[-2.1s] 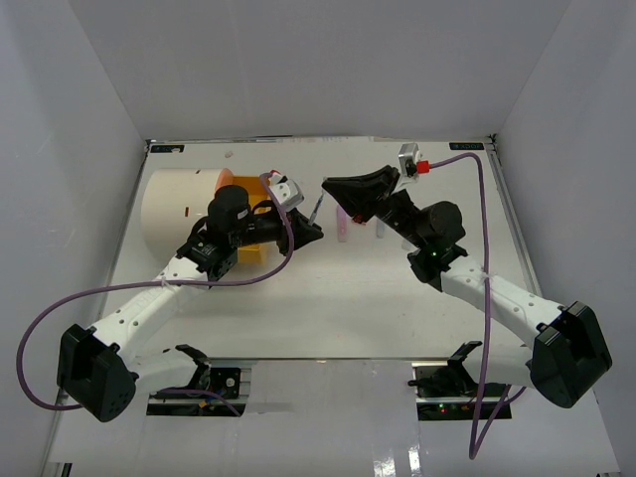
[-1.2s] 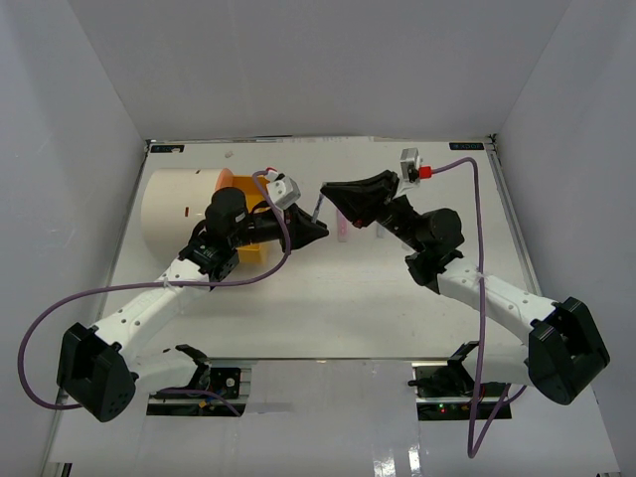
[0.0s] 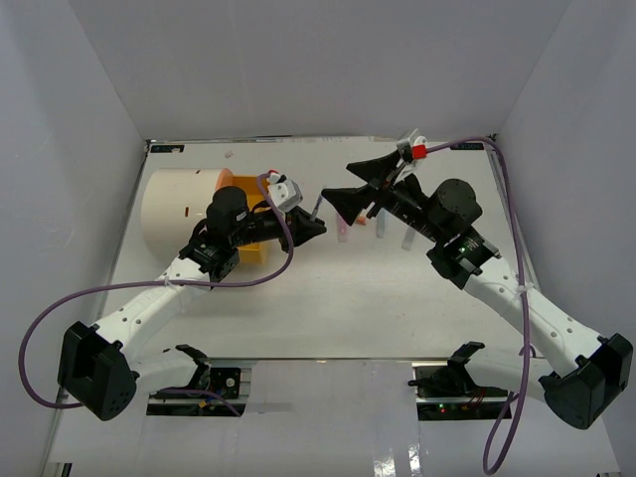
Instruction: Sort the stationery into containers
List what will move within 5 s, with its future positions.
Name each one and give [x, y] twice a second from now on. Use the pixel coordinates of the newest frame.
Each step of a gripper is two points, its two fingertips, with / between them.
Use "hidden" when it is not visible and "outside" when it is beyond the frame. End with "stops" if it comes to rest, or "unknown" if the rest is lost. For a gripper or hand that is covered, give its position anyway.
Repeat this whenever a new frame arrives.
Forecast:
blue pen: [315, 210] [314, 211] [313, 211] [312, 211] [311, 210] [311, 205] [312, 203] [312, 200] stops
robot's left gripper: [326, 225]/[327, 227] [324, 224]/[325, 227] [322, 224]/[323, 227] [321, 225]/[322, 228] [318, 226]/[319, 229] [319, 220]/[321, 222] [318, 216]/[320, 219] [318, 212]/[320, 215] [317, 209]/[319, 211] stops
robot's right gripper: [323, 189]/[346, 166] [314, 187]/[332, 173] [312, 184]/[320, 177] [311, 184]/[313, 183] [310, 187]/[312, 185] [312, 181]/[314, 180] [312, 179]/[314, 178] [313, 177]/[315, 176] [312, 175]/[314, 174] stops

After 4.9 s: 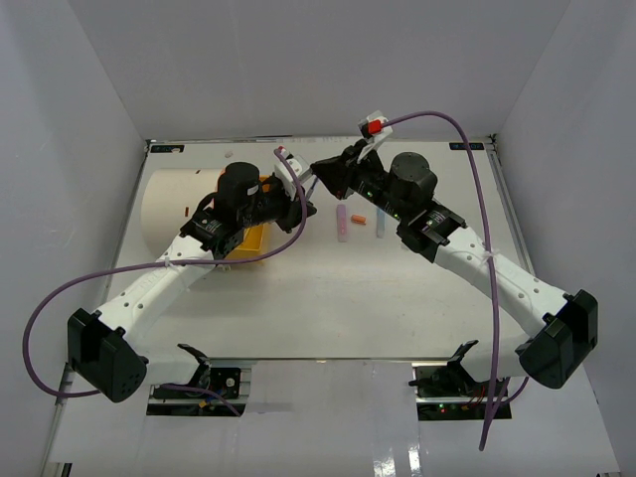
blue pen: [310, 193] [315, 204] hidden hidden hidden hidden [255, 231] [253, 232] [247, 230] hidden hidden
yellow drawer: [244, 220] [244, 220] [244, 220] [244, 220] [244, 220] [244, 220] [244, 220] [244, 220] [234, 220] [222, 220] [217, 221]
robot's left gripper: [315, 204]/[317, 206] [320, 215]/[322, 218] [319, 210]/[321, 212] [286, 182]/[289, 183] [254, 201]/[258, 201] [250, 199]/[269, 201] [214, 148]/[250, 147] [176, 170]/[210, 162] [183, 172]/[215, 166] [195, 172]/[225, 166] [199, 172]/[228, 166]
robot's right gripper: [310, 172]/[312, 171] [316, 181]/[318, 180] [317, 206]/[335, 194] [344, 216]/[373, 199] [353, 243]/[381, 227] [346, 252]/[372, 234] [301, 247]/[313, 219] [275, 239]/[280, 213] [257, 237]/[261, 210] [234, 232]/[240, 206] [225, 228]/[232, 202]

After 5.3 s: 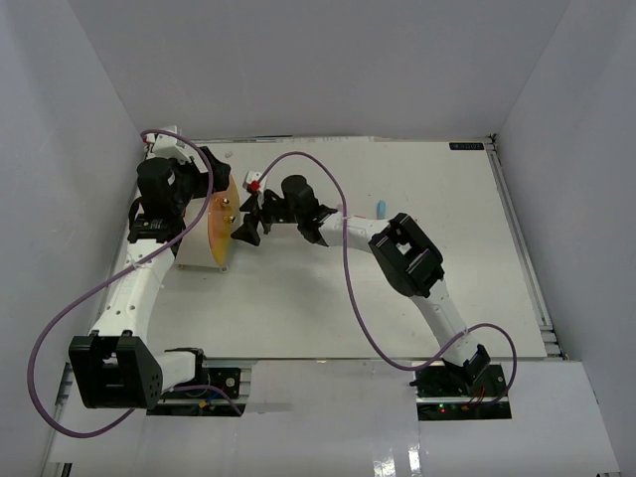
grey-green drawer: [221, 233] [221, 233] [221, 233] [227, 232] [242, 232] [248, 234] stops
pink highlighter: [342, 223] [342, 223] [342, 223] [342, 223] [342, 223] hidden [342, 223] hidden [301, 216] [266, 215] [255, 237]
robot's right gripper: [231, 235]/[239, 210] [235, 238]/[242, 219] [233, 238]/[237, 225] [235, 236]/[237, 231] [268, 237]/[269, 232] [289, 237]/[299, 221] [321, 221]/[341, 214] [336, 229]/[346, 228] [318, 225]/[325, 223] [263, 216]/[270, 215] [259, 219]/[281, 214]

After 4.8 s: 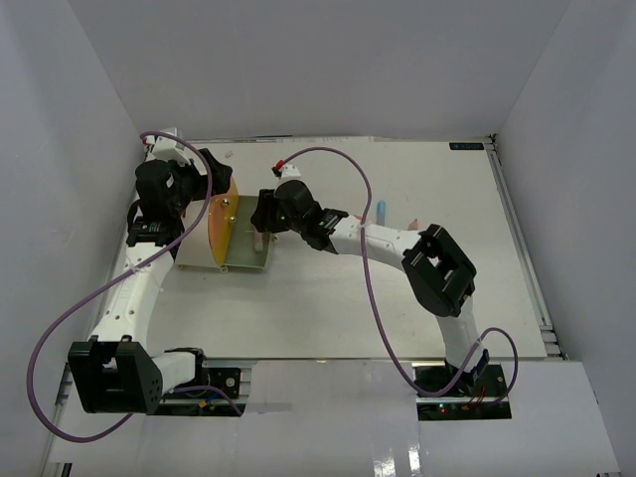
pink highlighter: [258, 233] [251, 242] [247, 246] [247, 246] [247, 246] [247, 246] stops
blue highlighter: [381, 219] [381, 219] [382, 219] [387, 219] [342, 214] [269, 215] [250, 240] [245, 249] stops
orange highlighter: [410, 235] [410, 235] [410, 235] [410, 235] [410, 235] [410, 235] [410, 235] [410, 235] [410, 235] [410, 233] [394, 215]
robot's right gripper: [252, 219]/[266, 217] [310, 195]/[334, 192] [370, 208]/[391, 210] [383, 217]/[390, 218] [364, 210]/[369, 210] [259, 213]/[265, 213] [250, 217]/[273, 214] [379, 214]/[405, 216] [408, 225]/[429, 229] [405, 226]/[420, 228] [407, 227]/[414, 228]

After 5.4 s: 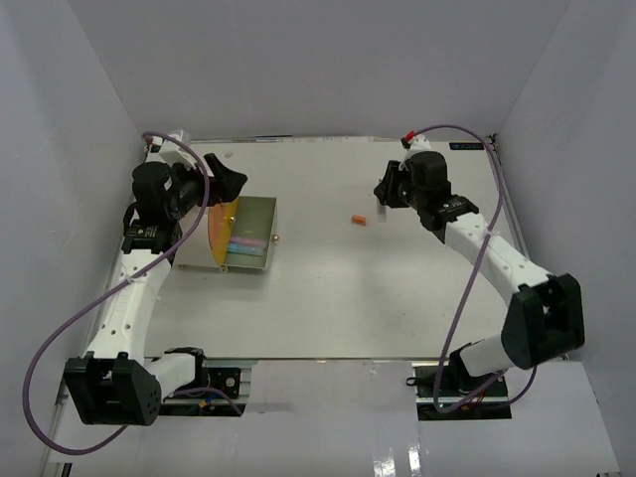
orange highlighter: [382, 202] [356, 192] [338, 199] [333, 201] [331, 201] [325, 203] [319, 207] [293, 193] [288, 197] stops
robot's left gripper: [218, 178]/[245, 176] [297, 200]/[321, 212] [317, 202]/[341, 214] [324, 197]/[342, 207] [332, 201]/[342, 207] [335, 204]/[339, 208] [328, 214]/[332, 216] [295, 195]/[299, 197] [294, 209]/[298, 211] stops
robot's right gripper: [377, 191]/[385, 191] [334, 188]/[341, 186] [328, 190]/[335, 188] [329, 189]/[336, 188] [325, 190]/[332, 189] [325, 191]/[332, 190] [350, 194]/[382, 194] [365, 209]/[394, 199] [352, 221]/[368, 205] [350, 225]/[360, 211] [356, 221]/[361, 214]

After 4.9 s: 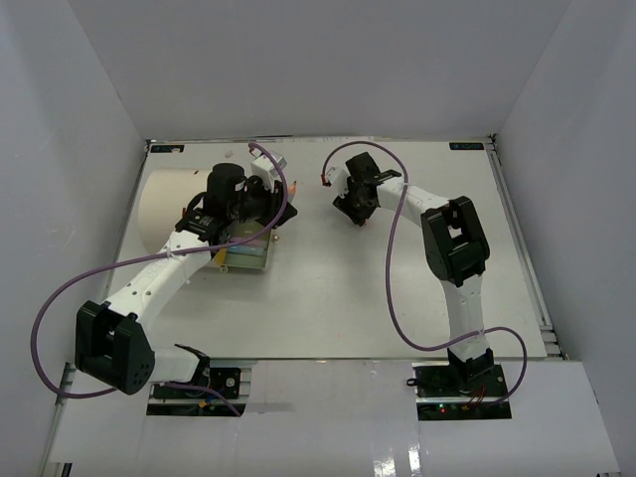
orange highlighter: [287, 199] [288, 199] [292, 204] [297, 212] [298, 212] [299, 211] stops
orange cap: [359, 221] [357, 225] [331, 182] [315, 175] [310, 182] [308, 186] [306, 190] [306, 193] stops
robot's left gripper: [293, 208]/[297, 211] [294, 208]/[298, 211] [302, 212]/[304, 216] [310, 219]/[311, 225] [311, 217]/[311, 223] [313, 217]/[314, 223] [315, 215]/[316, 221] [319, 215]/[320, 221] [319, 211]/[320, 218] [319, 210]/[319, 217] [324, 219]/[324, 224]
robot's right gripper: [354, 223]/[362, 212] [352, 225]/[356, 221] [331, 170]/[335, 165] [310, 175]/[311, 168] [308, 182]/[308, 174] [305, 185]/[304, 178] [304, 190]/[303, 183] [304, 192]/[303, 185] [305, 197]/[303, 184] [310, 217]/[304, 184] [333, 216]/[341, 188]

